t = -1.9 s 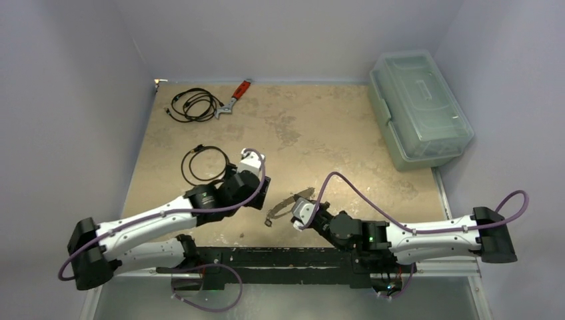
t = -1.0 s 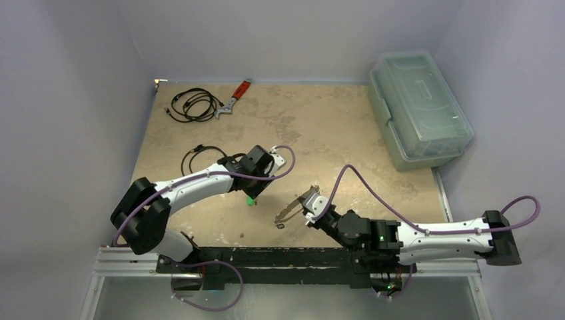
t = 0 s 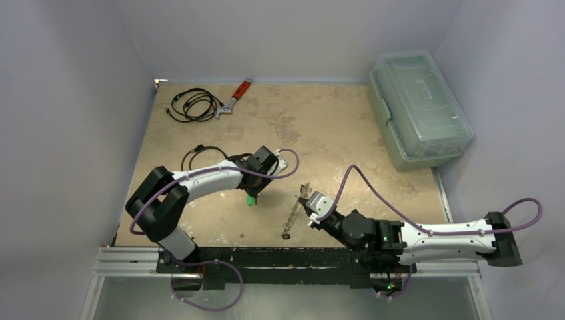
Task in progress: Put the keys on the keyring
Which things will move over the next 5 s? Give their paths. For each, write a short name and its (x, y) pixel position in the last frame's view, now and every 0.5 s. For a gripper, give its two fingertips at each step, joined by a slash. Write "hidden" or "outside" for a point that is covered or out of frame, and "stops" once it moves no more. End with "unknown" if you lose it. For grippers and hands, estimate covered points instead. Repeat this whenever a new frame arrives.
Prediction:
large metal keyring with black tags: (296, 210) (294, 208) (294, 208) (284, 215) (274, 224) (271, 229) (270, 232) stops
key with green tag: (251, 200) (251, 199) hidden (262, 191) (264, 201) (265, 211) (265, 215) (266, 219) stops
robot's left gripper: (252, 189)/(253, 191) (253, 190)/(253, 191) (256, 172)/(256, 173) (261, 180)/(261, 182) (262, 202)/(262, 204) (264, 213)/(263, 214) (265, 217)/(264, 218) (267, 221)/(267, 222) stops
robot's right gripper: (298, 198)/(298, 198) (298, 198)/(298, 198) (297, 199)/(297, 199) (289, 205)/(289, 205) (274, 218)/(274, 218) (270, 224)/(270, 223) (267, 224)/(267, 224) stops

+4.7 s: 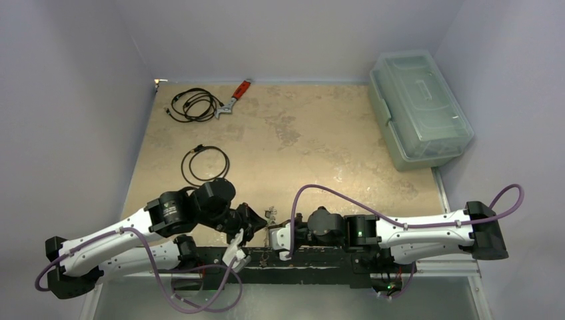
large metal keyring with black tags: (267, 234) (268, 234) (268, 234) (267, 234) (268, 234) (269, 233) (269, 233) (270, 233) (269, 232) (268, 230) (276, 223)
robot's left gripper: (267, 224)/(266, 225) (266, 226)/(265, 226) (266, 226)/(265, 227) (266, 227)/(265, 228) (266, 228)/(265, 228) (267, 228)/(266, 229) (266, 227)/(265, 228) (265, 227)/(265, 228) (264, 225)/(261, 229) (261, 207)/(259, 217) (258, 175)/(266, 192)
robot's right gripper: (268, 228)/(268, 228) (268, 228)/(268, 228) (268, 228)/(268, 228) (267, 228)/(267, 228) (268, 228)/(268, 228) (268, 228)/(268, 228) (269, 227)/(269, 227) (269, 227)/(269, 227) (270, 226)/(270, 226) (269, 223)/(269, 223) (276, 216)/(276, 216)

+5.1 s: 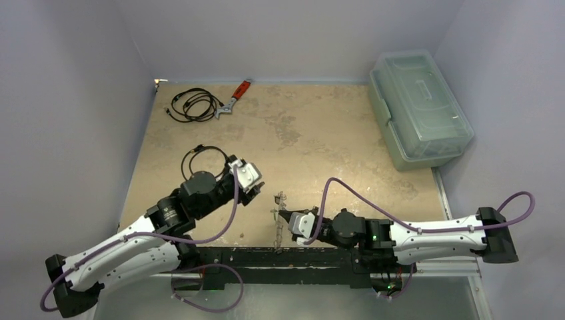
large metal keyring with black tags: (279, 221) (283, 209) (276, 219) (278, 223) (279, 226) (278, 225) (277, 223) (278, 226) (276, 225) stops
key with green tag: (275, 214) (283, 197) (277, 210) (277, 213) (276, 216) (274, 216) stops
robot's left gripper: (251, 165)/(264, 182) (257, 161)/(268, 182) (264, 178)/(268, 196) (267, 190)/(269, 207) (271, 199)/(272, 212) (274, 205)/(274, 216) (276, 211)/(276, 217) (274, 208)/(274, 218) (274, 210)/(274, 217) stops
robot's right gripper: (278, 211)/(278, 211) (286, 195)/(286, 195) (281, 208)/(281, 207) (280, 213)/(280, 213) (280, 212)/(280, 212) (277, 212)/(277, 212) stops

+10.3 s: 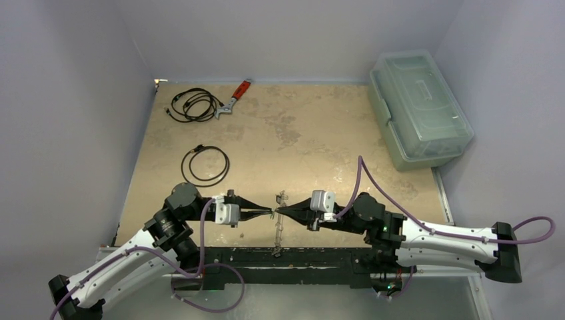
large metal keyring with black tags: (280, 223) (280, 221) (275, 223) (273, 223) (274, 223) (274, 222) (271, 217) (267, 214) (264, 215) (261, 216) (266, 214)
robot's left gripper: (272, 209)/(272, 211) (272, 202)/(272, 217) (273, 206)/(272, 217) (273, 208)/(273, 214) (274, 209)/(273, 214) (273, 211)/(273, 213) (271, 206)/(271, 207) (263, 199)/(263, 200) (257, 202)/(257, 204) (257, 203)/(257, 204) (255, 195)/(258, 207)
robot's right gripper: (277, 210)/(277, 209) (278, 207)/(278, 207) (273, 211)/(273, 211) (272, 210)/(272, 210) (272, 211)/(272, 211) (270, 212)/(270, 212) (272, 212)/(276, 196) (262, 202)/(266, 181) (261, 212)/(261, 197) (257, 203)/(257, 197) (256, 200)/(256, 200)

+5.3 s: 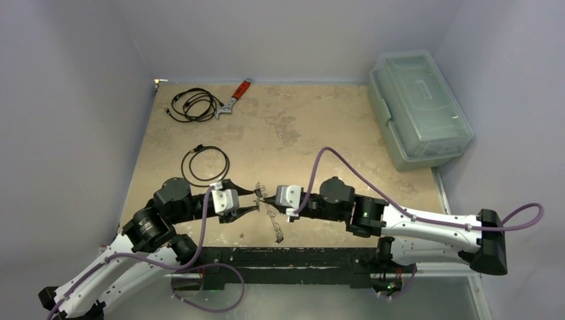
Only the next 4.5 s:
robot's left gripper: (255, 193)/(258, 206) (265, 196)/(266, 206) (268, 198)/(268, 199) (270, 195)/(270, 197) (271, 194)/(271, 198) (265, 190)/(268, 208) (266, 195)/(267, 204) (268, 198)/(268, 201) (267, 201)/(267, 202) (266, 203)/(266, 204)
robot's right gripper: (263, 199)/(263, 199) (269, 195)/(269, 195) (270, 196)/(270, 196) (272, 193)/(272, 193) (270, 190)/(270, 190) (272, 190)/(272, 190) (267, 198)/(267, 198) (268, 198)/(268, 198) (266, 201)/(266, 201) (261, 200)/(266, 182)

